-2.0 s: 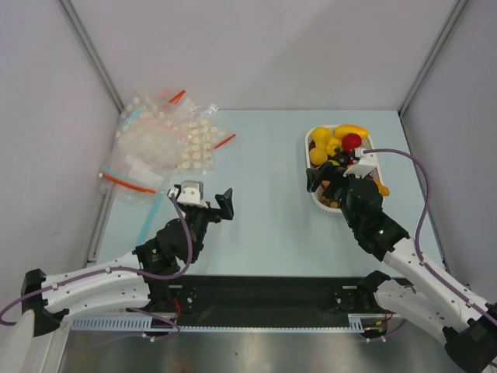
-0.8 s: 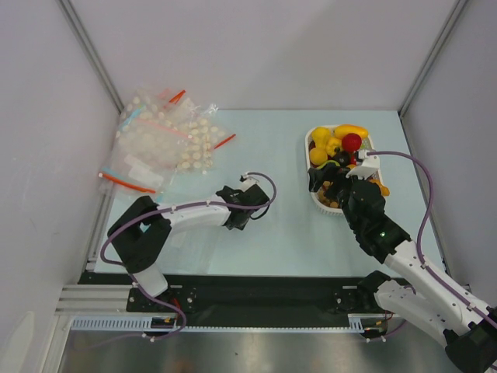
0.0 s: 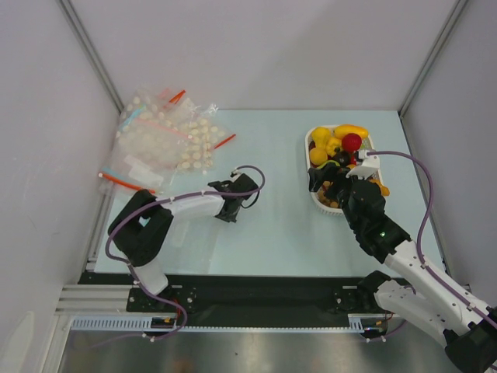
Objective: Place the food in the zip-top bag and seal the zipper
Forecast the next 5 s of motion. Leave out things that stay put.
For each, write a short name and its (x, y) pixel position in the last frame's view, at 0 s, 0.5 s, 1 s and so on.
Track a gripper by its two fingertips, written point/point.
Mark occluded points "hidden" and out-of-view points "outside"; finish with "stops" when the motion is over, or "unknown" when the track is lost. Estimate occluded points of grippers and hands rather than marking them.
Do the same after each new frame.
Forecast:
clear zip-top bag with blue zipper: (180, 232) (253, 233) (267, 225) (245, 230) (245, 230) (245, 230) (245, 230) (238, 223) (222, 203) (224, 202) (228, 204)
robot's left gripper: (222, 216)/(222, 216) (271, 218)/(271, 218) (253, 185)/(253, 185) (211, 191)/(226, 190) (231, 194)/(256, 201) (274, 209)/(294, 223) (275, 217)/(286, 226) (273, 222)/(273, 222) (248, 195)/(248, 195) (247, 194)/(247, 194) (252, 198)/(252, 198)
robot's right gripper: (311, 169)/(337, 171) (310, 170)/(336, 173) (310, 170)/(336, 172) (307, 172)/(332, 174) (304, 174)/(327, 176) (327, 169)/(351, 175) (329, 168)/(352, 176) (329, 168)/(352, 176) (304, 177)/(323, 178) (269, 194)/(282, 188) (256, 203)/(267, 196)

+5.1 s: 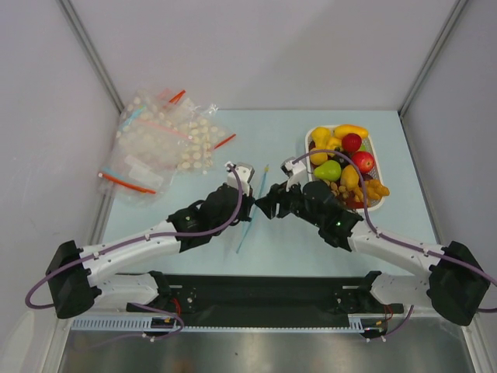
clear zip-top bag with blue zipper: (229, 204) (238, 204) (248, 201) (240, 193) (242, 188) (238, 190) (235, 190) (235, 190) (235, 190) (235, 190) (239, 192)
bunch of brown longans: (333, 195) (333, 195) (333, 195) (333, 195) (333, 195) (333, 195) hidden (333, 195) (330, 182) (326, 168) (296, 171)
robot's left gripper: (254, 199)/(254, 199) (253, 198)/(253, 198) (249, 200)/(263, 205) (240, 186)/(240, 186) (241, 182)/(241, 182) (243, 183)/(243, 183) (238, 186)/(238, 186) (240, 187)/(240, 187) (239, 184)/(239, 184) (241, 184)/(241, 184) (247, 189)/(247, 189)
robot's right gripper: (256, 201)/(266, 195) (266, 193)/(266, 193) (268, 190)/(268, 190) (271, 189)/(274, 188) (272, 189)/(288, 188) (268, 190)/(291, 187) (308, 173)/(335, 178) (334, 191)/(359, 201) (347, 204)/(349, 205) (345, 181)/(345, 181) (315, 178)/(315, 178)

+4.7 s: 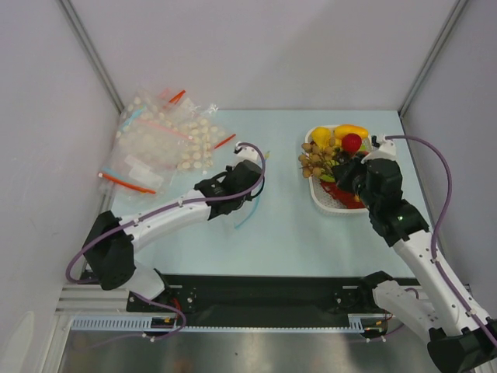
clear zip-top bag with blue zipper: (235, 190) (242, 193) (249, 195) (249, 194) (244, 189) (244, 187) (249, 188) (254, 191) (265, 203) (260, 208) (256, 211)
bunch of brown longans: (319, 159) (284, 178) (276, 183) (271, 187) (268, 188) (260, 196) (257, 199) (260, 195) (262, 197) (252, 207) (244, 214)
robot's left gripper: (242, 186)/(242, 186) (254, 192)/(254, 192) (260, 193)/(260, 193) (259, 194)/(259, 194) (249, 187)/(249, 187) (243, 182)/(243, 182) (249, 188)/(249, 188) (254, 189)/(254, 189) (268, 197)/(268, 197) (273, 195)/(273, 195) (264, 190)/(264, 190)
robot's right gripper: (334, 168)/(334, 168) (302, 183)/(302, 183) (298, 188)/(298, 188) (291, 191)/(291, 191) (291, 191)/(291, 191) (281, 197)/(281, 197) (275, 200)/(275, 200) (275, 197)/(275, 197) (278, 194)/(278, 194) (268, 201)/(268, 201) (255, 209)/(259, 206)

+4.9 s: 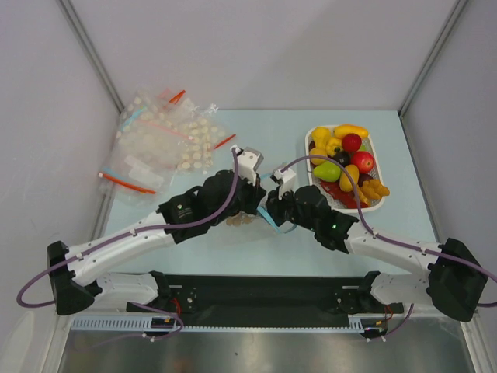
clear zip-top bag with blue zipper: (256, 212) (257, 206) (250, 196) (248, 198) stops
bunch of brown longans: (242, 215) (254, 208) (249, 199) (242, 203) (239, 203) stops
robot's left gripper: (265, 191)/(265, 191) (263, 193)/(263, 193) (240, 182)/(240, 182) (235, 181)/(235, 181) stops
robot's right gripper: (256, 209)/(257, 208) (261, 205)/(272, 198) (295, 184)/(310, 182) (321, 176)/(340, 191) (323, 169)/(334, 192) (318, 163)/(325, 185) (320, 162)/(325, 182) (329, 163)/(330, 166) (334, 151)/(355, 159) (338, 168)/(363, 175) (344, 174)/(359, 180)

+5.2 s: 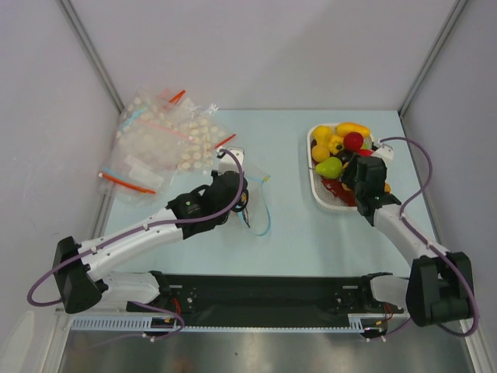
clear zip-top bag with blue zipper: (246, 200) (246, 201) (247, 204) (248, 202) (255, 200) (259, 208) (257, 206) (256, 203) stops
bunch of brown longans: (238, 206) (238, 207) (241, 208) (246, 201) (246, 210) (255, 219) (253, 218) (250, 216) (250, 216) (246, 217) (246, 217)
orange-yellow mango: (349, 177) (336, 163) (274, 190) (258, 207) (263, 195) (264, 200) (250, 199) (240, 200) (239, 200) (236, 200) hidden
robot's left gripper: (235, 184)/(235, 184) (240, 187)/(240, 187) (243, 189)/(243, 189) (241, 187)/(241, 187) (250, 192)/(250, 192) (260, 197)/(260, 197) (250, 190)/(250, 190) (243, 188)/(243, 188) stops
robot's right gripper: (346, 171)/(360, 178) (330, 164)/(344, 167) (271, 198)/(280, 185) (254, 216)/(260, 201) (263, 195)/(275, 185) (262, 191)/(281, 180) (273, 183)/(291, 175) (324, 158)/(348, 165) (329, 164)/(344, 185) (326, 160)/(337, 183) (333, 157)/(342, 179)

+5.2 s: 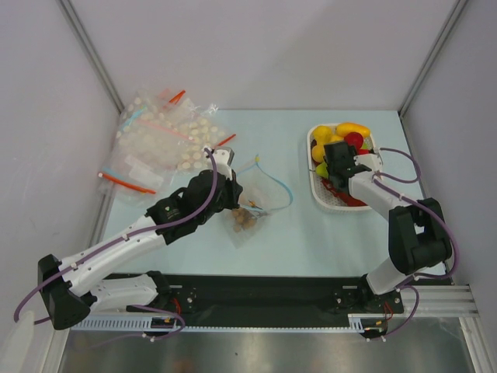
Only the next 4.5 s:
clear zip-top bag with blue zipper: (252, 202) (253, 202) (255, 206) (254, 209) (255, 210) (257, 212) (255, 212) (249, 206) (245, 204) (243, 204)
bunch of brown longans: (245, 217) (246, 217) (247, 219) (245, 219) (247, 221) (250, 224) (247, 225) (236, 220) (232, 218) (231, 218)
green pear: (329, 169) (334, 165) (298, 178) (269, 191) (265, 191) (266, 190) (262, 195) (257, 207) (253, 210) (251, 210)
robot's left gripper: (241, 187)/(241, 187) (241, 187)/(241, 187) (244, 191)/(244, 191) (248, 192)/(248, 192) (249, 195)/(249, 195) (253, 197)/(253, 197) (253, 200)/(253, 200) (245, 192)/(245, 192) (241, 189)/(241, 189) (226, 186)/(226, 186)
robot's right gripper: (333, 159)/(340, 176) (343, 154)/(351, 171) (305, 161)/(319, 164) (260, 197)/(271, 183) (259, 194)/(271, 181) (261, 189)/(271, 177) (258, 192)/(268, 179) (254, 199)/(268, 182) (259, 191)/(272, 178) (249, 200)/(261, 188)

